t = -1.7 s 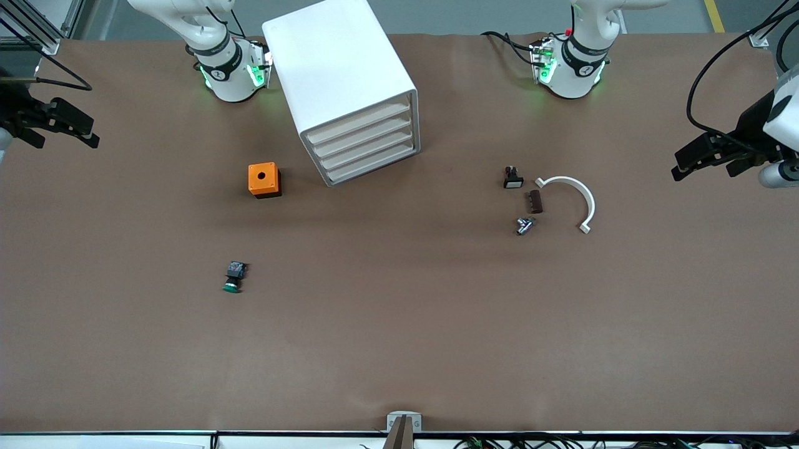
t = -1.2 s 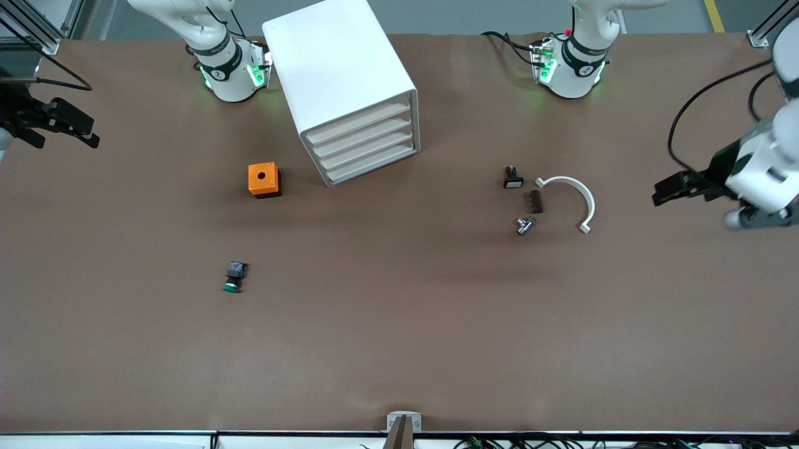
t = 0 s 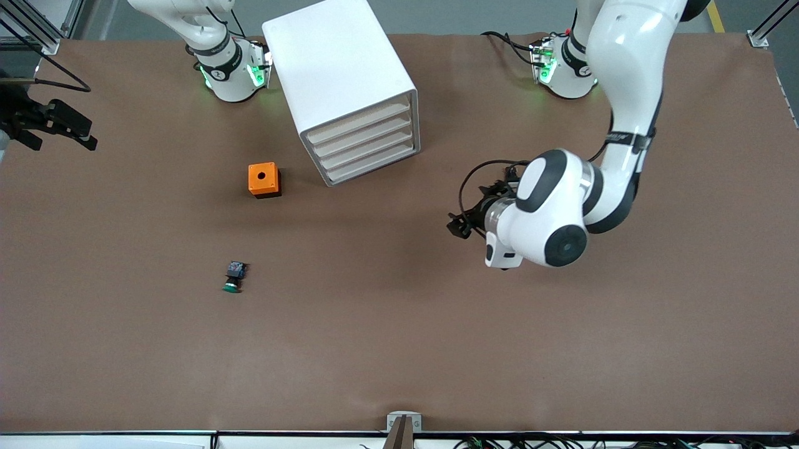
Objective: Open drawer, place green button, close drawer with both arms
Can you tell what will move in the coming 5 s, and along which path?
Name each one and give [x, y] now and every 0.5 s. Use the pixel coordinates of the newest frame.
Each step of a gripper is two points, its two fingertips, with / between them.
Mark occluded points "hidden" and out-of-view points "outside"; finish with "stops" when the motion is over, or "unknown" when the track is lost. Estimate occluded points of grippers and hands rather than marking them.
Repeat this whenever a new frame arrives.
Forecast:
white drawer: [357, 130] [357, 130] [357, 130] [357, 130] [357, 130] [358, 131] [362, 138] [368, 149] [378, 169] stops
robot's left gripper: [451, 216]/[479, 191] [417, 210]/[426, 179] [407, 196]/[409, 170] [395, 173]/[395, 158] [389, 157]/[389, 144] [387, 139]/[387, 135] [390, 143]/[389, 140] [401, 165]/[401, 163] [413, 190]/[413, 187] [413, 202]/[416, 186] [426, 236]/[441, 206]
robot's right gripper: [43, 146]/[94, 146] [43, 146]/[94, 146] [43, 146]/[94, 146] [47, 146]/[98, 146] [48, 146]/[98, 146] [48, 146]/[99, 145] [48, 146]/[99, 145] [49, 146]/[99, 145] [49, 146]/[99, 145] [49, 146]/[100, 145] [58, 162]/[107, 162]

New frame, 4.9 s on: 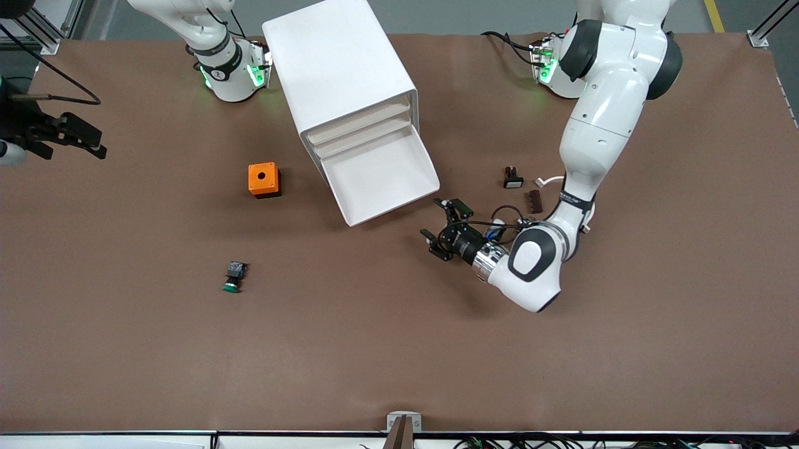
robot's left gripper: [422, 229]/[434, 200] [439, 253]/[460, 225] [463, 280]/[487, 254] [477, 296]/[502, 271] [486, 299]/[513, 273] [486, 297]/[514, 272] [486, 296]/[513, 271] [485, 295]/[513, 270] [486, 295]/[514, 271] [494, 296]/[522, 272] [485, 291]/[515, 270]
robot's right gripper: [54, 156]/[104, 155] [68, 180]/[116, 179] [94, 217]/[138, 216] [133, 243]/[173, 243] [173, 250]/[209, 254] [208, 251]/[241, 258] [218, 254]/[249, 262] [221, 258]/[251, 266] stops

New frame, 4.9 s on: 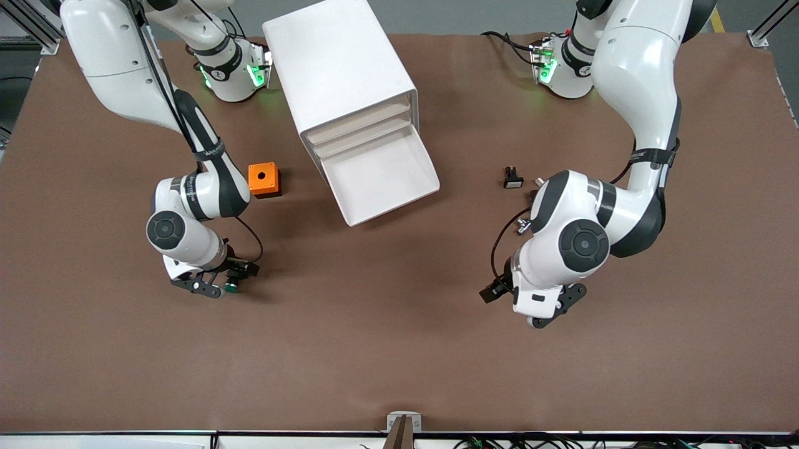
green push button: [235, 277] [235, 277] [235, 277] [235, 277] [235, 277] [235, 277] [235, 277] [240, 277] [257, 262] [286, 238] [318, 214]
robot's right gripper: [222, 263]/[251, 272] [221, 264]/[251, 272] [222, 265]/[252, 273] [223, 266]/[252, 273] [228, 268]/[249, 274] [232, 270]/[245, 274] [232, 270]/[245, 274] [239, 267]/[252, 272] [260, 252]/[272, 259] [284, 225]/[296, 234] [327, 199]/[339, 209]

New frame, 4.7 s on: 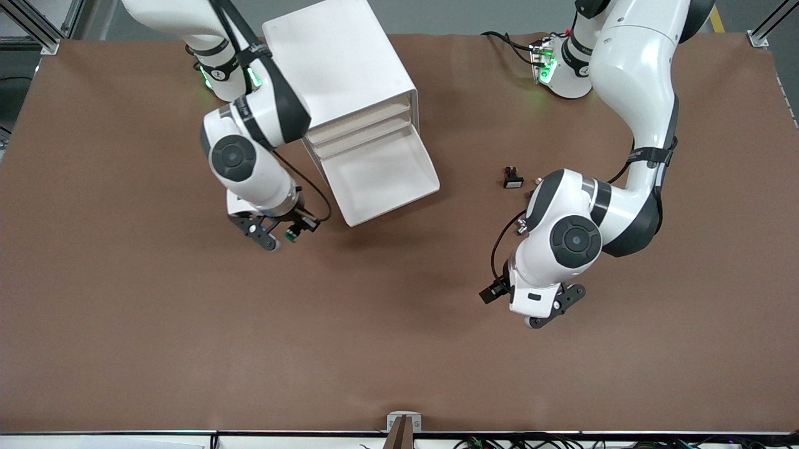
green push button: [296, 229] [328, 206] [355, 185] [376, 174] [389, 171] [392, 172] stops
robot's left gripper: [489, 294]/[520, 273] [489, 294]/[520, 273] [489, 294]/[520, 273] [488, 293]/[519, 272] [487, 293]/[518, 272] [487, 293]/[518, 272] [487, 293]/[518, 271] [487, 292]/[518, 271] [487, 292]/[518, 271] [482, 289]/[513, 269] [450, 270]/[483, 254]
robot's right gripper: [299, 216]/[311, 225] [336, 192]/[347, 203] [362, 171]/[372, 182] [381, 163]/[390, 174] [391, 164]/[399, 174] [395, 163]/[403, 173] [397, 164]/[405, 175] [398, 162]/[410, 178] [391, 158]/[411, 182] [365, 164]/[390, 187] [296, 171]/[329, 192]

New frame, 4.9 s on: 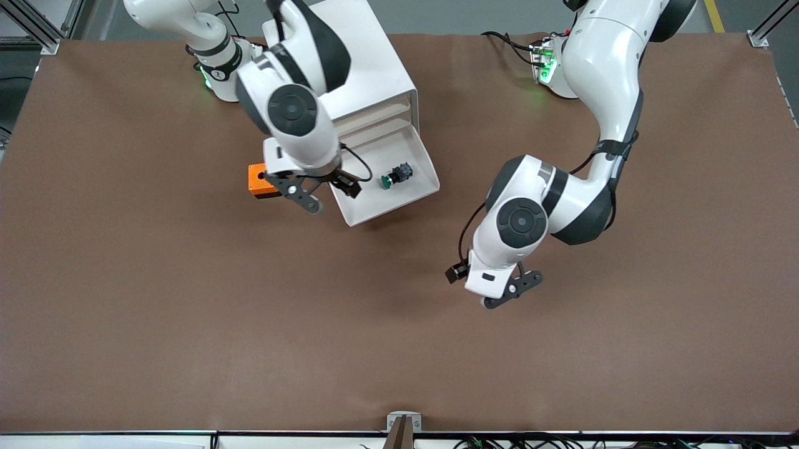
white drawer: [377, 171] [377, 171] [377, 171] [377, 171] [373, 163] [364, 145] [359, 133] stops
robot's left gripper: [457, 275]/[490, 258] [428, 255]/[462, 241] [400, 231]/[433, 222] [390, 221]/[423, 214] [378, 208]/[410, 201] [366, 194]/[397, 188] [351, 174]/[382, 168] [347, 166]/[378, 160] [350, 180]/[381, 172] [370, 214]/[403, 201] [386, 230]/[418, 215]
robot's right gripper: [316, 168]/[347, 190] [236, 179]/[274, 196] [154, 182]/[195, 190] [100, 183]/[144, 184] [79, 182]/[126, 182] [76, 183]/[123, 181] [68, 182]/[117, 180] [50, 181]/[102, 180] [41, 160]/[94, 159] [35, 149]/[88, 148] [35, 139]/[88, 138]

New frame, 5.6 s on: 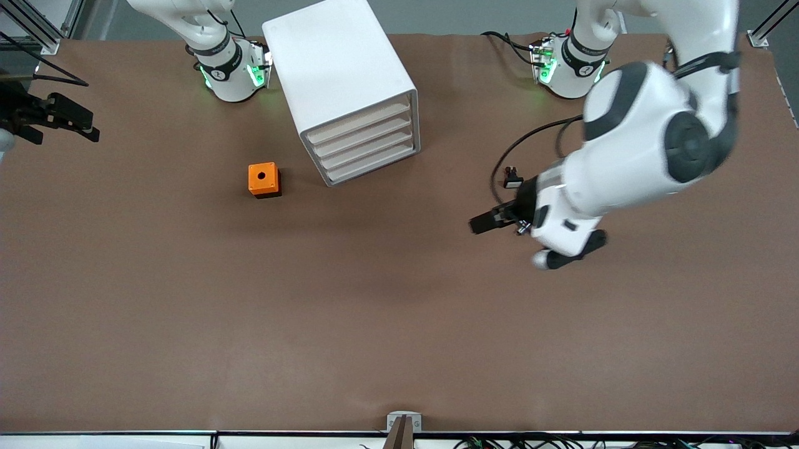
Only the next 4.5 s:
robot's left gripper: [471, 227]/[508, 213] [607, 188]/[649, 184] [662, 175]/[705, 173] [638, 188]/[678, 186] [644, 203]/[686, 200] [674, 198]/[722, 196] [679, 199]/[729, 197] [679, 191]/[729, 188] [672, 178]/[721, 176] [673, 178]/[723, 176]

